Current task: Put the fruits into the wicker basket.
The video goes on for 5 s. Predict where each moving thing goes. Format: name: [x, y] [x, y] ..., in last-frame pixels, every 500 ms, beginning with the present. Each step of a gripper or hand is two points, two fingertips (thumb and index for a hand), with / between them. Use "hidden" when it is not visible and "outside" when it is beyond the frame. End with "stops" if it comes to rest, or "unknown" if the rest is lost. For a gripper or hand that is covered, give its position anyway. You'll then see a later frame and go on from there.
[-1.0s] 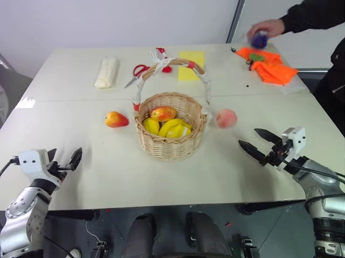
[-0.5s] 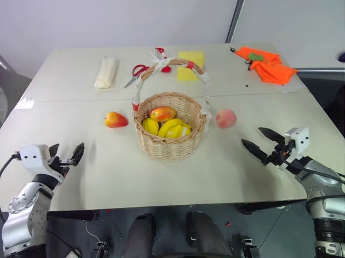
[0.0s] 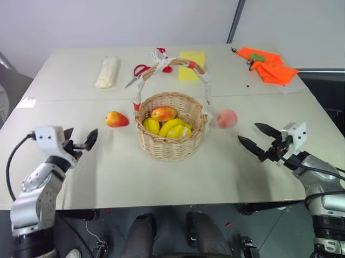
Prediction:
red and yellow pear: [116, 119] [116, 119] [118, 120] [103, 120] [174, 112] [183, 117] [190, 121] [188, 120] [188, 120] [188, 120] [212, 111]
pink peach: [226, 118] [226, 118] [226, 118] [226, 118] [226, 118] [227, 118] [231, 118] [217, 123] [161, 118] [158, 128] [181, 114]
wicker basket: [170, 114] [170, 114] [170, 114] [170, 114] [170, 114] [170, 114] [170, 114] [170, 114] [170, 114] [170, 114] [197, 101]
orange-red mango: [163, 113] [163, 113] [163, 113] [163, 113] [163, 113] [163, 113] [163, 113] [163, 113] [162, 112] [162, 112] [188, 100]
yellow lemon: [150, 126] [150, 126] [150, 126] [150, 126] [150, 126] [150, 126] [150, 126] [150, 126] [149, 125] [149, 125] [173, 110]
yellow banana: [171, 126] [171, 126] [171, 126] [171, 126] [171, 126] [171, 126] [171, 126] [171, 126] [170, 124] [170, 124] [193, 112]
yellow fruit with white label: [178, 132] [178, 132] [178, 132] [178, 132] [178, 132] [178, 132] [178, 132] [178, 132] [178, 132] [178, 132] [201, 120]
left gripper: [73, 128]/[97, 128] [96, 112]/[116, 118] [111, 114]/[127, 121] [92, 112]/[113, 120] [165, 100]/[184, 117] [160, 118]/[173, 140] [149, 124]/[163, 145] [131, 118]/[146, 136] [132, 118]/[147, 137] [133, 119]/[149, 138] [136, 117]/[151, 136]
right gripper: [238, 135]/[254, 124] [231, 137]/[244, 116] [215, 140]/[226, 112] [219, 137]/[230, 110] [223, 130]/[238, 110] [222, 118]/[240, 107] [224, 122]/[240, 114] [212, 131]/[229, 112] [165, 121]/[181, 101] [195, 115]/[208, 99] [225, 88]/[234, 85]
human hand: outside outside outside outside outside outside [329, 89]/[324, 87] [304, 77]/[298, 78] [295, 70]/[289, 68] [295, 72]/[288, 70] [300, 74]/[295, 72]

